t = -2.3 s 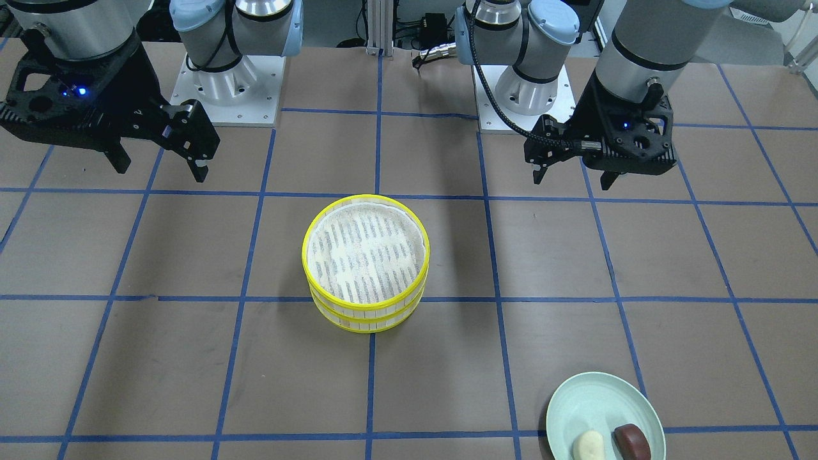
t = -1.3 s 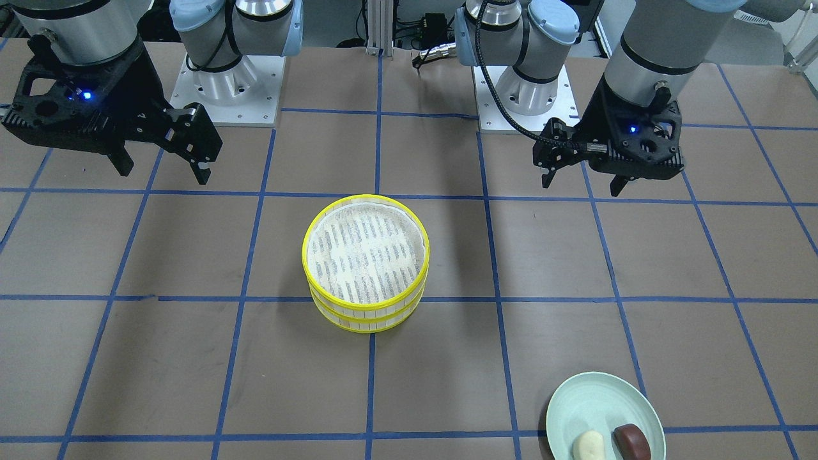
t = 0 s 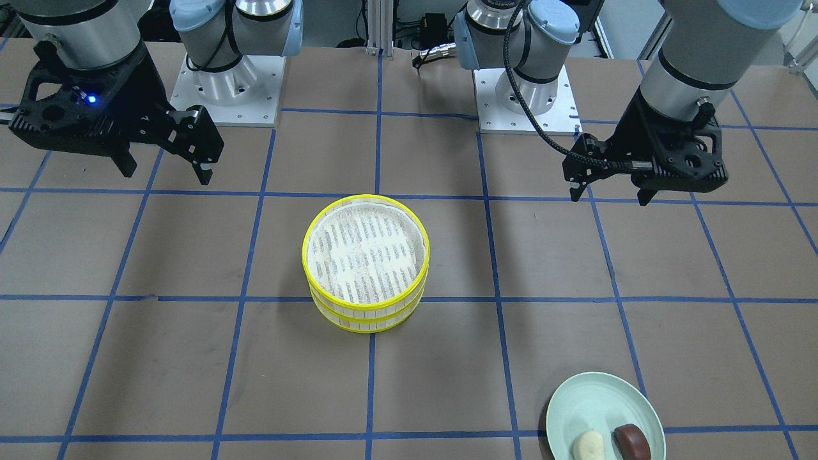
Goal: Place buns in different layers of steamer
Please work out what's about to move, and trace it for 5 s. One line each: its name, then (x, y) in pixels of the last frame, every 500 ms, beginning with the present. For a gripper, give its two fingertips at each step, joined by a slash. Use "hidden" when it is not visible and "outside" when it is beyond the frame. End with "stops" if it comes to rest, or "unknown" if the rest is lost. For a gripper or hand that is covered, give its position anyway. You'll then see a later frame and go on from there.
yellow-rimmed steamer layer: (366, 257) (366, 257) (366, 257) (366, 257) (366, 256) (359, 254) (321, 252) (284, 247) (249, 240) (215, 233) (202, 230)
robot's left gripper: (636, 202)/(574, 199) (637, 206)/(575, 202) (637, 269)/(577, 266) (646, 361)/(584, 353) (648, 409)/(592, 392) (643, 439)/(591, 422) (627, 442)/(578, 426) (623, 448)/(572, 431) (609, 451)/(559, 432) (608, 455)/(559, 436) (603, 452)/(563, 438)
robot's right gripper: (207, 181)/(137, 174) (208, 180)/(139, 173) (226, 185)/(161, 179) (306, 233)/(259, 229) (320, 248)/(282, 246) (304, 250)/(299, 249) (279, 253)/(274, 253) (183, 237)/(178, 237) (133, 231)/(127, 231) stops

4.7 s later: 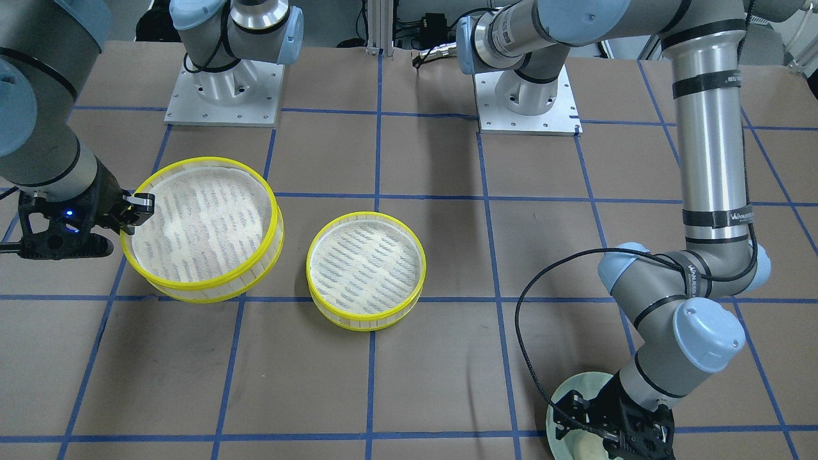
yellow-rimmed steamer layer: (202, 230) (203, 229) (203, 229) (203, 229) (205, 229) (210, 229) (216, 229) (223, 229) (231, 230) (269, 237) (317, 247)
white bun: (589, 446) (589, 447) (576, 438) (533, 401) (472, 348) hidden hidden hidden hidden hidden hidden
robot's left gripper: (608, 454)/(559, 436) (594, 450)/(570, 442) (592, 442)/(587, 441) (555, 408)/(550, 407) (469, 340)/(465, 340) (392, 282)/(388, 283) (368, 249)/(357, 250) (395, 230)/(354, 237) (416, 239)/(371, 249) (474, 273)/(427, 282) (575, 311)/(525, 321)
robot's right gripper: (132, 229)/(126, 230) (133, 228)/(128, 228) (133, 228)/(128, 228) (134, 228)/(129, 228) (135, 227)/(129, 228) (135, 227)/(130, 227) (147, 227)/(142, 227) (149, 227)/(144, 227) (157, 226)/(152, 226) (210, 228)/(205, 227) (272, 239)/(268, 238)

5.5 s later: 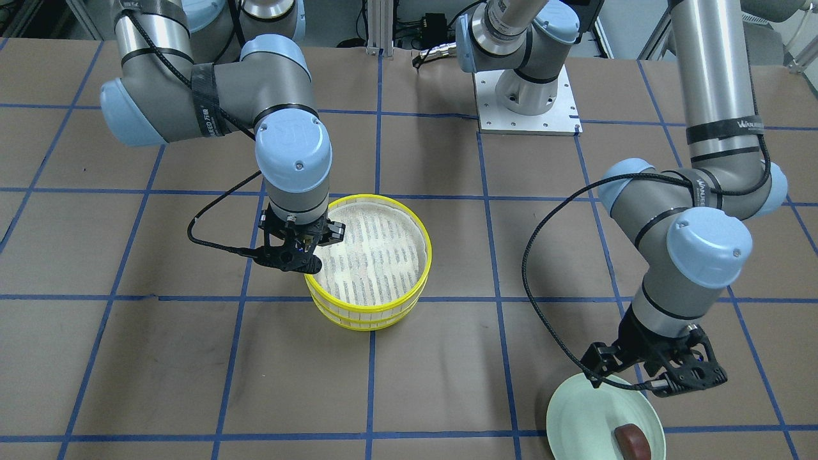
brown bun: (631, 442) (631, 442) (631, 442) (631, 442) (631, 442) (609, 426) (587, 411) (566, 395) (564, 389) (562, 382) (556, 373)
robot's left gripper: (641, 370)/(591, 380) (661, 404)/(613, 417) (653, 430)/(608, 442) (639, 434)/(600, 443) (627, 438)/(617, 440) (623, 424)/(614, 426) (582, 401)/(574, 402) (554, 377)/(546, 379) (553, 375)/(546, 376) (548, 367)/(540, 368) (547, 356)/(539, 357)

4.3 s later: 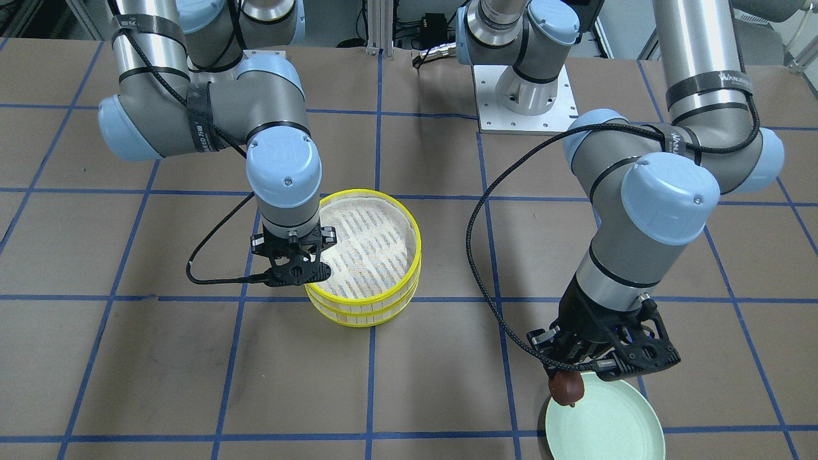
brown bun: (565, 386) (559, 377) (539, 360) (486, 325) (433, 291) (388, 260) (377, 252) (365, 246) (358, 244) stops
robot's left gripper: (556, 372)/(548, 374) (544, 359)/(537, 361) (548, 353)/(540, 354) (516, 335)/(508, 336) (429, 286)/(421, 288) (377, 246)/(370, 248) (370, 232)/(356, 236) (387, 224)/(340, 236) (433, 247)/(382, 255) (535, 245)/(479, 245) (582, 200)/(523, 200)
robot's right gripper: (300, 257)/(295, 258) (301, 256)/(297, 256) (309, 252)/(278, 254) (300, 208)/(235, 209) (246, 177)/(173, 175) (225, 173)/(152, 171) (226, 173)/(153, 173) (222, 174)/(149, 174) (222, 174)/(149, 174) (231, 182)/(158, 182) (233, 186)/(162, 185)

